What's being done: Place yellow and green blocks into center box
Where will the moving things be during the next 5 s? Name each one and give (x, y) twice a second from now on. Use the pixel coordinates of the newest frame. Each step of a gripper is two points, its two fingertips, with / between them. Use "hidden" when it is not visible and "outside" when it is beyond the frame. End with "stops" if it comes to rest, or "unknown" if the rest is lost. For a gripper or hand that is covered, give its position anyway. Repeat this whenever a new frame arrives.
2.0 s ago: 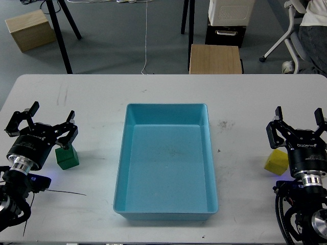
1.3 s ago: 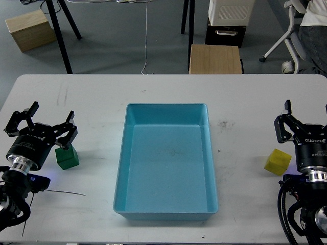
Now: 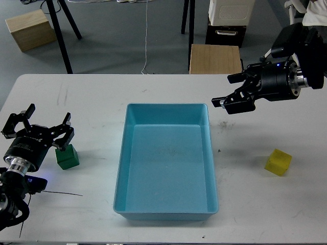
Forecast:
yellow block: (278, 162) (278, 162) (278, 162) (278, 162) (277, 160) (278, 149) (207, 97) (173, 144) (175, 156) (176, 159) (176, 159)
robot's left gripper: (38, 107)/(70, 115) (38, 107)/(70, 116) (38, 107)/(70, 116) (37, 108)/(70, 116) (36, 108)/(68, 116) (36, 109)/(68, 117) (34, 109)/(66, 117) (30, 108)/(63, 116) (29, 108)/(62, 115) (20, 99)/(54, 110) outside
robot's right gripper: (215, 103)/(230, 82) (257, 141)/(267, 115) (269, 167)/(279, 143) (276, 171)/(287, 148) (265, 171)/(272, 155) (269, 148)/(270, 146) (189, 103)/(190, 100) (161, 152)/(161, 148) (170, 168)/(169, 141) (152, 129)/(161, 102) (97, 19)/(119, 14)

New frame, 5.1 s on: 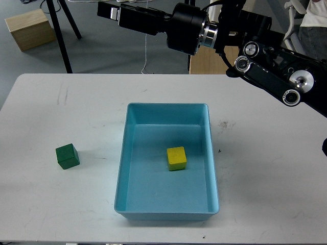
green block: (67, 157) (67, 157) (67, 157) (67, 157) (67, 157) (67, 157) (67, 157) (69, 150) (89, 74) (157, 120) (168, 139)
robot's left gripper: outside outside (58, 29)/(35, 12) (89, 119)/(77, 93) (74, 153)/(63, 129) (66, 160)/(54, 138) (70, 158)/(62, 143) (71, 142)/(70, 140) (90, 68)/(89, 66) (163, 118)/(163, 115) (171, 139)/(171, 134)
robot's right gripper: (98, 11)/(119, 11) outside/(203, 9) outside outside outside outside outside outside outside outside outside

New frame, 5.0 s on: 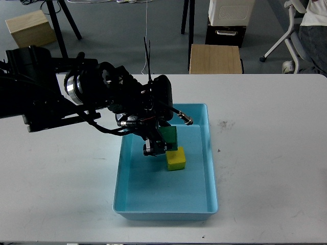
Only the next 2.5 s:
green block: (167, 138) (173, 149) (176, 153) stops
robot's left gripper: (171, 137)/(171, 133) (178, 152)/(177, 137) (179, 163)/(178, 134) (205, 128)/(195, 97) (151, 41)/(146, 53) (43, 57)/(72, 77)
robot's right gripper: outside outside outside outside outside/(307, 67) outside/(301, 73)

